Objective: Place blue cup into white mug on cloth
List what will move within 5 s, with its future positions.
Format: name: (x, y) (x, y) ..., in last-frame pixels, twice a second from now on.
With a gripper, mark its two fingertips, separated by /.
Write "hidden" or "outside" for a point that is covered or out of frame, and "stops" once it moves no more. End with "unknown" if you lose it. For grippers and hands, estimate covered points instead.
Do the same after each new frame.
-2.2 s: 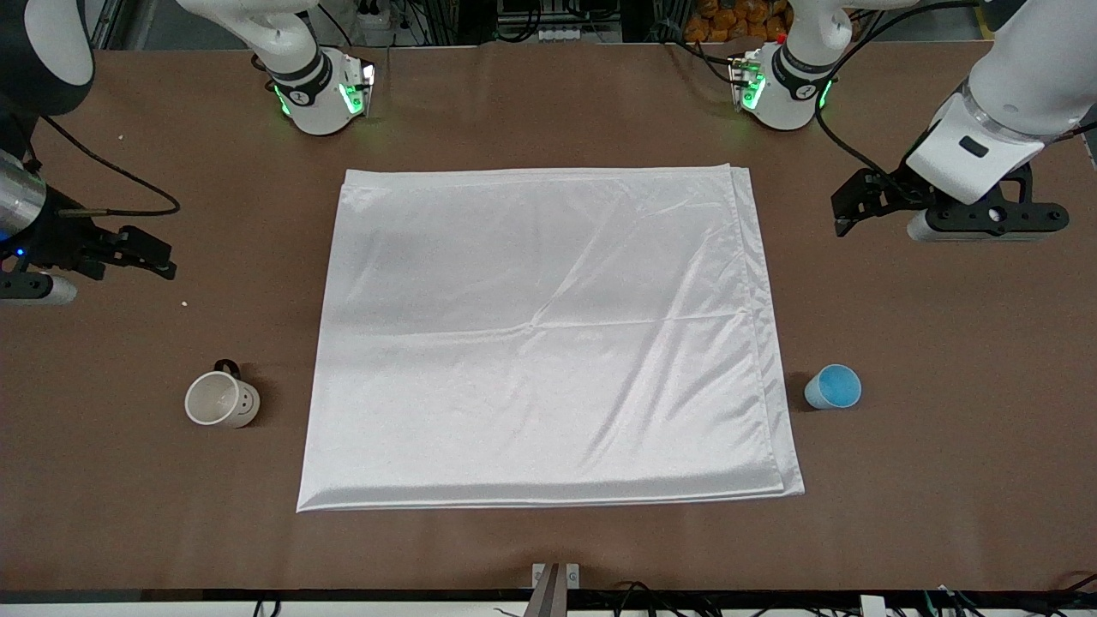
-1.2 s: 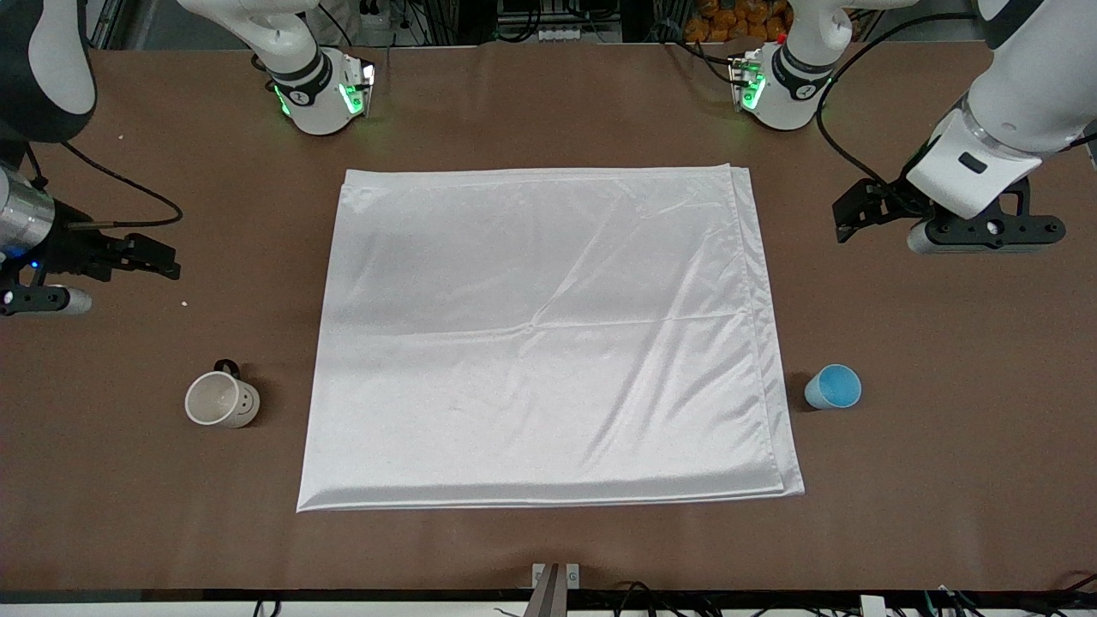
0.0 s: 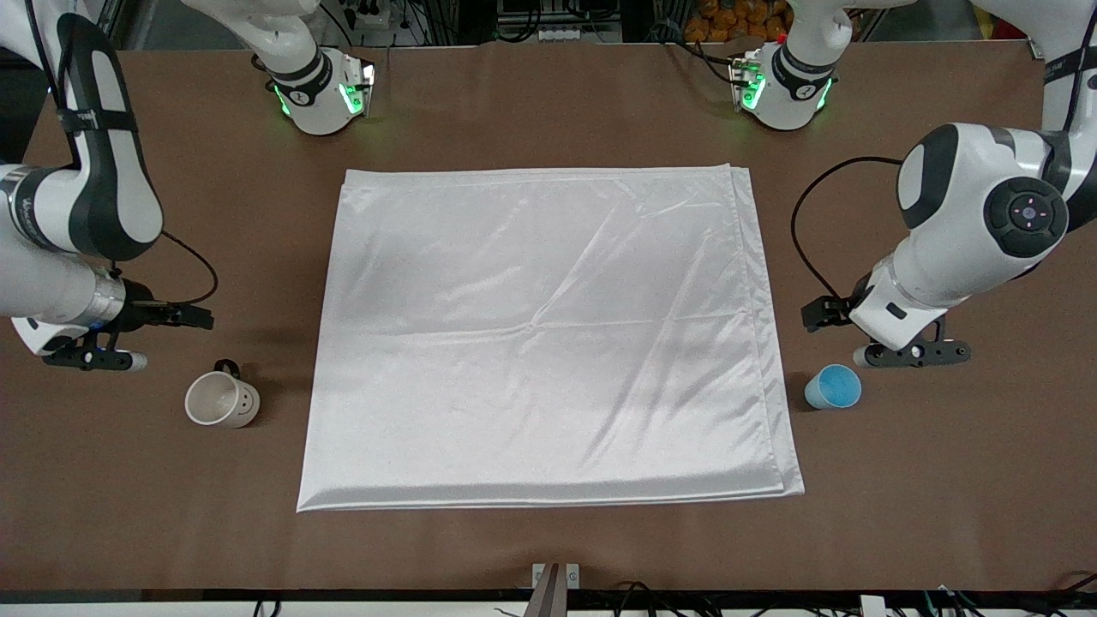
white mug: (221, 398) (221, 398) (221, 398) (221, 400) (219, 405) (216, 413) (213, 420) (231, 425) (305, 416) (405, 393) (458, 371)
blue cup: (833, 387) (833, 387) (833, 387) (833, 387) (832, 388) (830, 389) (829, 389) (828, 389) (835, 389) (857, 381) (888, 343)
robot's left gripper: (811, 327)/(868, 325) (797, 350)/(852, 349) (794, 361)/(845, 360) (794, 371)/(843, 372) (792, 378)/(840, 379) (790, 384)/(829, 385) (808, 387)/(812, 388) (810, 388)/(812, 388) (814, 392)/(816, 392) (840, 383)/(843, 383) (882, 339)/(884, 339)
robot's right gripper: (159, 319)/(209, 323) (181, 346)/(228, 349) (200, 354)/(245, 357) (197, 369)/(242, 372) (199, 381)/(244, 384) (213, 385)/(234, 387) (222, 388)/(232, 388) (217, 392)/(227, 392) (303, 388)/(313, 387) (416, 352)/(425, 354) (481, 322)/(491, 324)

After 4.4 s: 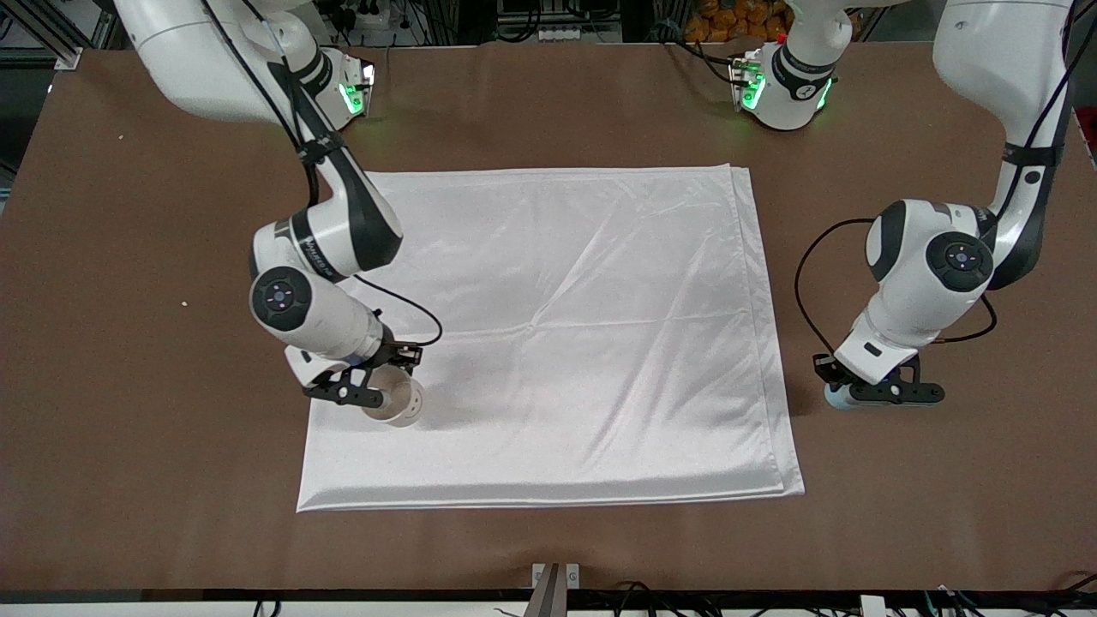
white mug: (394, 398) (447, 375) (500, 353) (526, 339) stops
blue cup: (850, 389) (882, 351) (914, 312) (908, 312) (905, 310) (872, 307) (828, 298) (740, 284) (641, 281) (572, 296) (543, 316)
robot's left gripper: (834, 388)/(836, 388) (874, 350)/(876, 350) (900, 306)/(902, 306) (895, 304)/(898, 304) (891, 303)/(894, 303) (855, 298)/(858, 298) (810, 289)/(813, 289) (717, 273)/(719, 274) (615, 269)/(617, 270) (547, 288)/(549, 289) (515, 303)/(517, 304)
robot's right gripper: (397, 361)/(406, 362) (473, 328)/(482, 330) (503, 318)/(512, 320) (525, 306)/(534, 307) (525, 301)/(546, 305) (506, 294)/(552, 303) (424, 336)/(474, 342) (312, 371)/(366, 375) (266, 357)/(318, 358) (179, 330)/(233, 332) (113, 280)/(175, 285)

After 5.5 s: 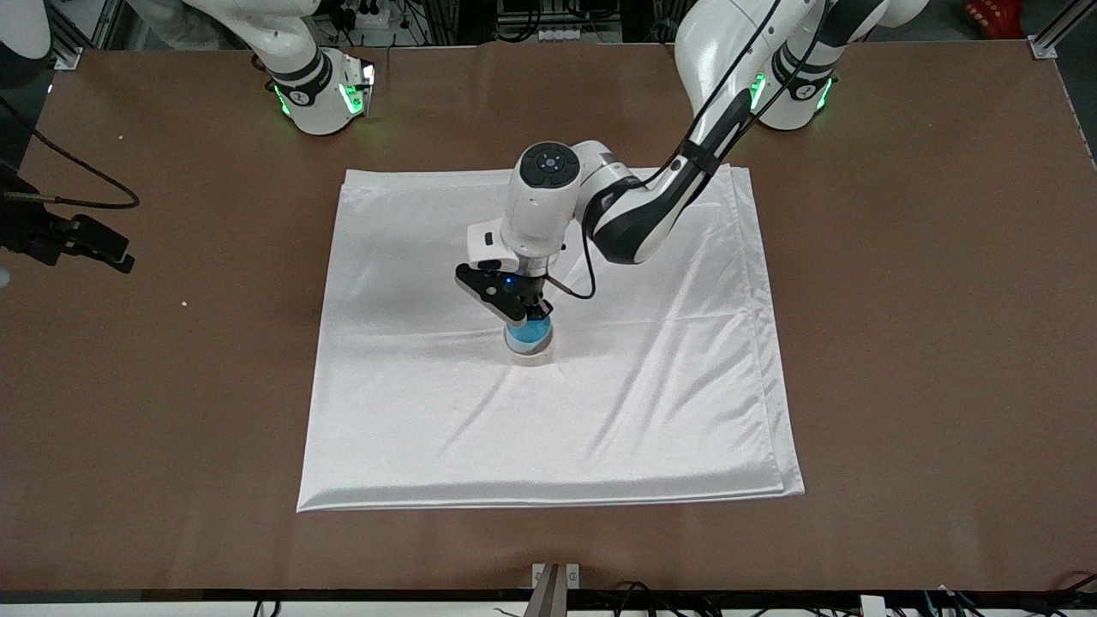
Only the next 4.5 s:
robot's left gripper: (508, 317)/(510, 318) (508, 315)/(509, 317) (503, 310)/(511, 316) (496, 297)/(530, 325) (546, 287)/(595, 315) (630, 254)/(695, 277) (700, 216)/(769, 231) (756, 203)/(825, 210) (782, 215)/(851, 218) (782, 216)/(850, 214)
robot's right gripper: (61, 259)/(129, 267) (61, 230)/(133, 234) (55, 231)/(129, 235) (68, 234)/(138, 239) (79, 234)/(146, 239) (46, 233)/(113, 239) (55, 235)/(121, 241) stops

